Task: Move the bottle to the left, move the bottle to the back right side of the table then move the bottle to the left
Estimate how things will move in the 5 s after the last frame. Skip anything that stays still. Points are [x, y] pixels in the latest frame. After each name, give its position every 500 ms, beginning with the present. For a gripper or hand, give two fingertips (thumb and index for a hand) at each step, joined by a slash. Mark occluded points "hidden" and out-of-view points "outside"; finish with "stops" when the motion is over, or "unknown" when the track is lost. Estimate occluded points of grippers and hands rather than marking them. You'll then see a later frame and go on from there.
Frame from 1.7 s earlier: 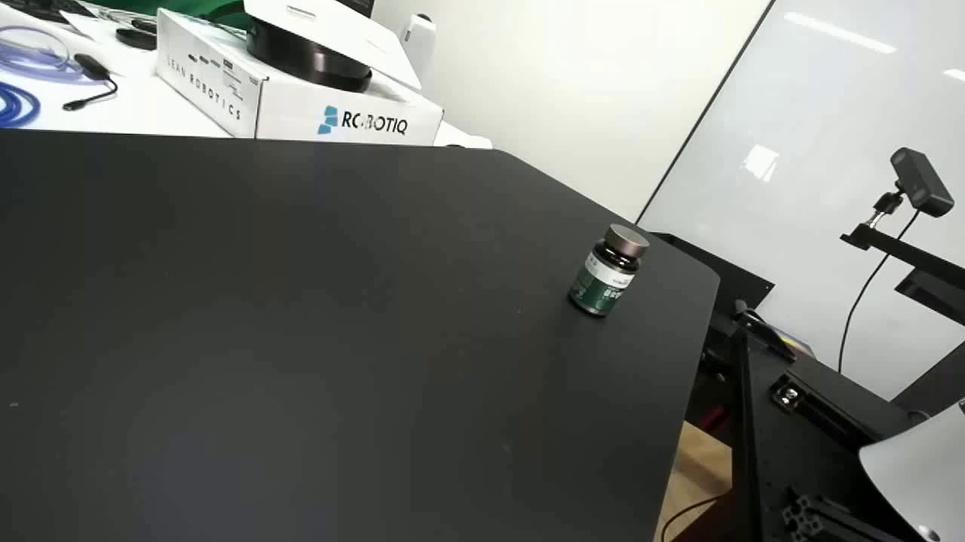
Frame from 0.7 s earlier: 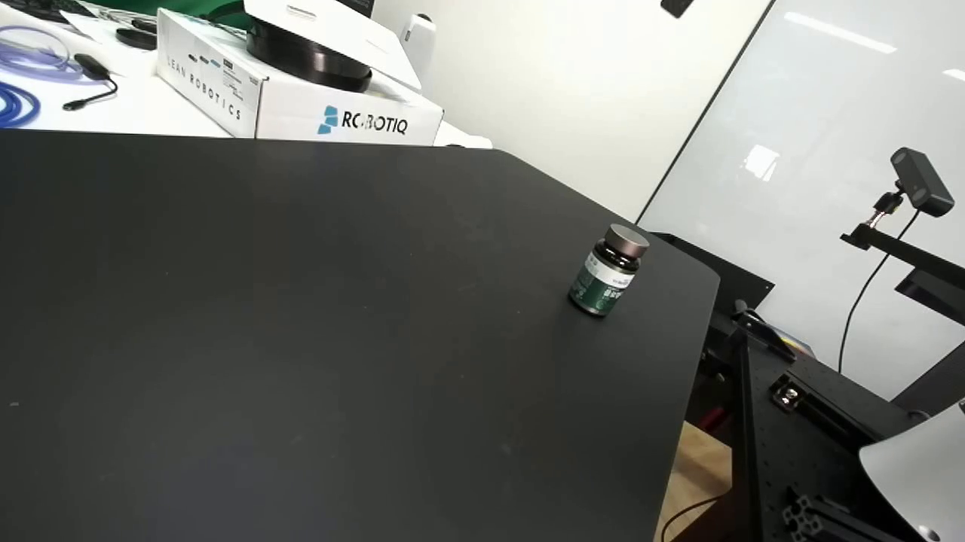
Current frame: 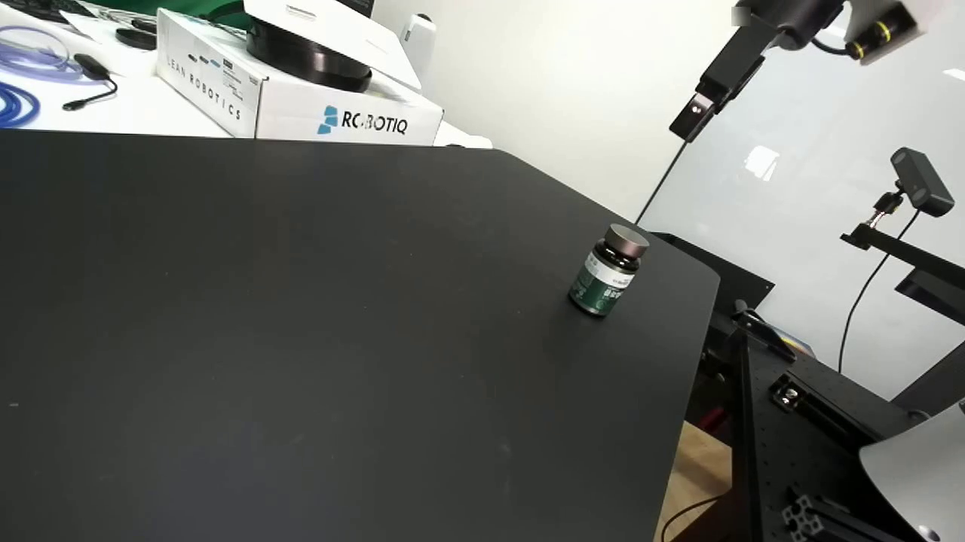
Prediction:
dark bottle with green label: [608, 271] [608, 271] [608, 271] [608, 271] [608, 271] [608, 270] [605, 266] [588, 247] [571, 229] [554, 223] [535, 271]
gripper: [681, 136]/[677, 134] [673, 160]/[665, 163] [663, 179]/[655, 185] [660, 185]/[650, 192] [654, 212]/[641, 221] [648, 227]/[634, 239] [633, 236]/[622, 243] [620, 231]/[610, 239] [602, 199]/[594, 209] [586, 173]/[581, 185] [560, 194]/[564, 218]

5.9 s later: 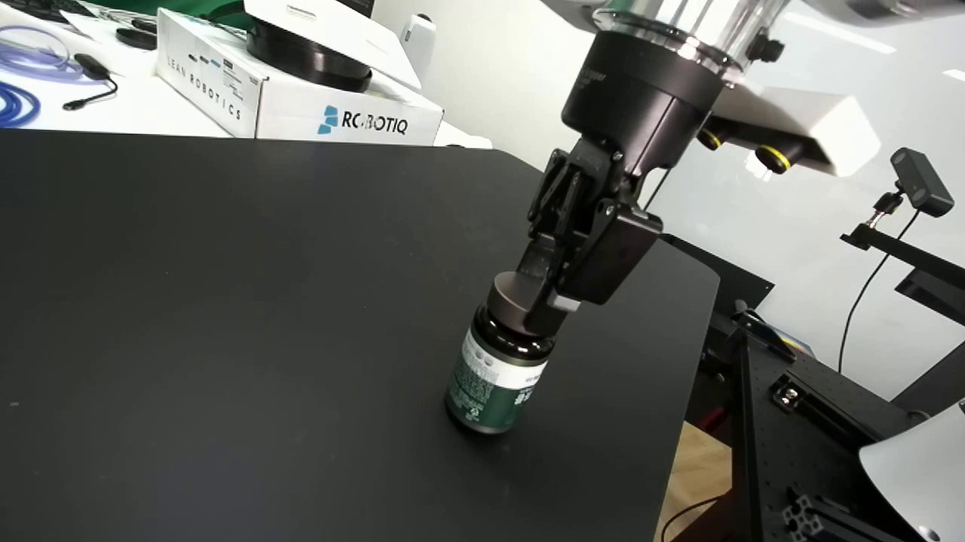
gripper: [524, 286]/[536, 328] [519, 286]/[535, 334] [527, 231]/[555, 292] [604, 117]/[654, 150] [676, 46]/[742, 50] [677, 52]/[742, 59] [628, 72]/[673, 88] [550, 184]/[575, 236] [515, 230]/[534, 298] [513, 244]/[529, 317] [514, 258]/[530, 332]

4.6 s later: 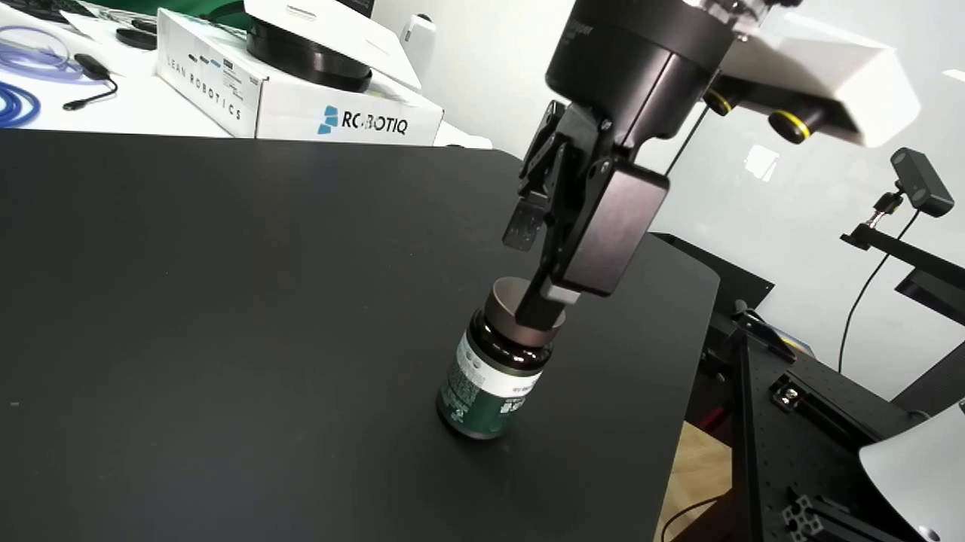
dark bottle with green label: [499, 358] [499, 358] [499, 358] [499, 357] [493, 337] [518, 228] [553, 156] [605, 141] [627, 137] [623, 143] [620, 148]
gripper: [513, 248]/[530, 321] [515, 259]/[531, 334] [521, 270]/[537, 343] [521, 292]/[532, 345] [517, 277]/[525, 322] [532, 163]/[536, 192] [586, 102]/[587, 118] [640, 98]/[637, 109] [665, 109]/[660, 117] [657, 123]/[648, 129] [642, 124]/[630, 128]

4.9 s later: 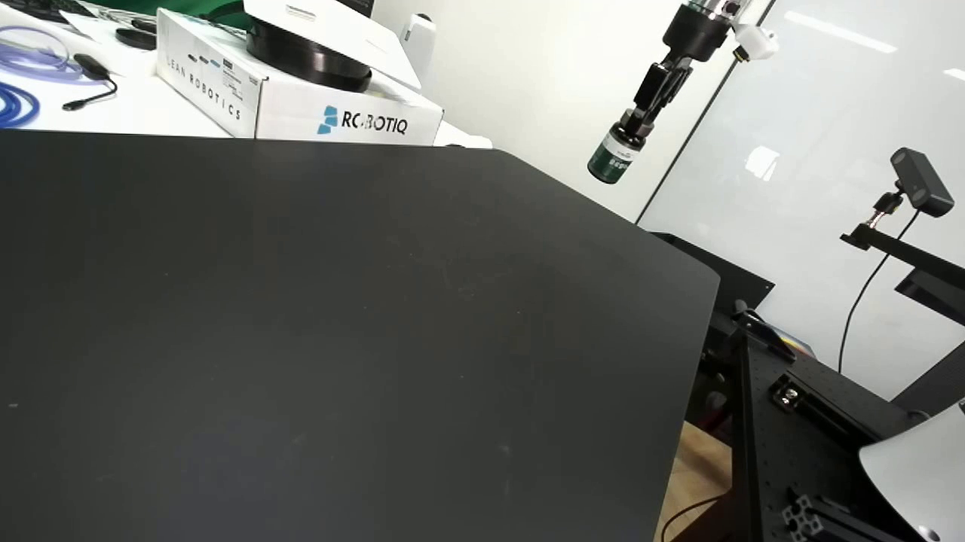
dark bottle with green label: [620, 148] [620, 149] [601, 145] [580, 146] [565, 151] [557, 158] [551, 166] [547, 170] stops
human hand: outside outside outside outside [941, 312]/[914, 307] [938, 317]/[911, 310] [936, 323]/[909, 313] [945, 321]/[917, 314] [962, 327]/[944, 318] outside outside
gripper: [642, 124]/[630, 128] [642, 124]/[630, 128] [628, 124]/[616, 127] [597, 119]/[582, 120] [584, 127]/[569, 127] [576, 139]/[563, 138] [571, 149]/[557, 148] [566, 155]/[552, 154] [573, 137]/[553, 135] [597, 73]/[576, 68] [626, 23]/[604, 14]

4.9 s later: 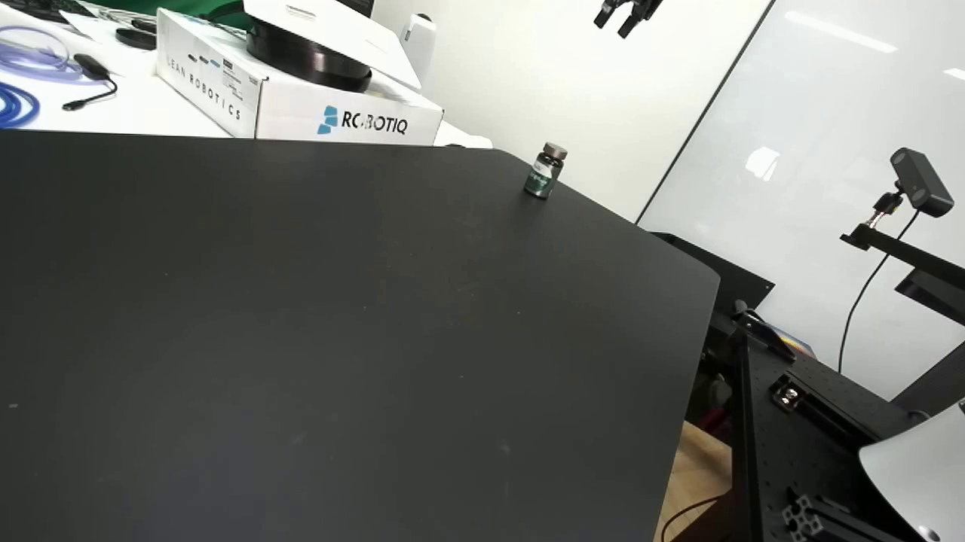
human hand: outside outside outside [938, 313]/[920, 307] [935, 312]/[914, 306] [935, 310]/[907, 305] [935, 312]/[904, 309] [933, 312]/[902, 312] [930, 313]/[899, 315] [930, 316]/[897, 316] [948, 323]/[927, 316]
gripper: [620, 33]/[598, 24] [631, 16]/[609, 6] [622, 32]/[600, 24] [602, 74]/[579, 70] [580, 97]/[557, 88] [580, 124]/[554, 113] [582, 137]/[553, 123] [579, 145]/[548, 131] [576, 150]/[544, 136] [573, 155]/[541, 142] [563, 154]/[542, 147]

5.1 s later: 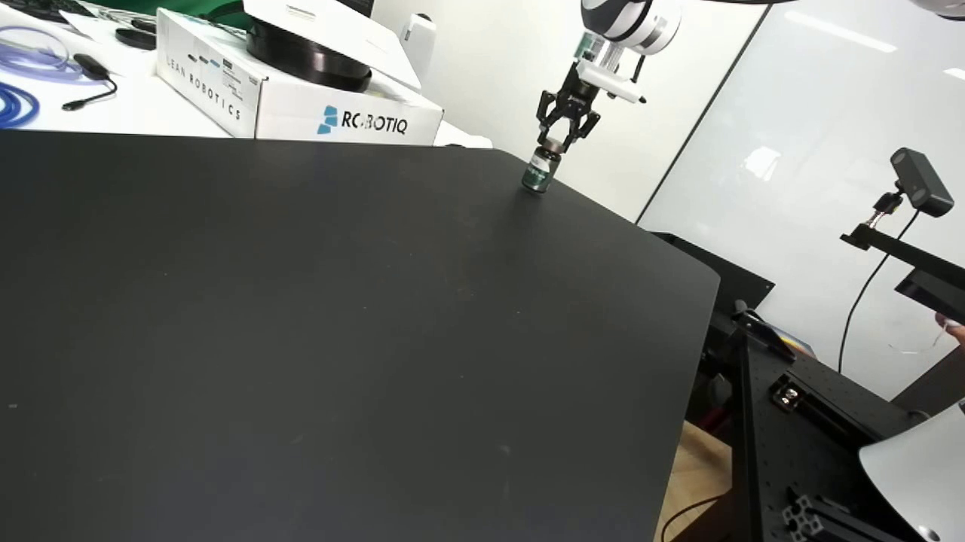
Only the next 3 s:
dark bottle with green label: [543, 166] [537, 115] [513, 66] [458, 63] [424, 98] [416, 138] [415, 156]
gripper: [562, 150]/[541, 143] [557, 98]/[537, 89] [534, 45]/[512, 37] [479, 34]/[455, 27] [443, 66]/[419, 62] [434, 109]/[413, 109] [434, 130]/[413, 130]

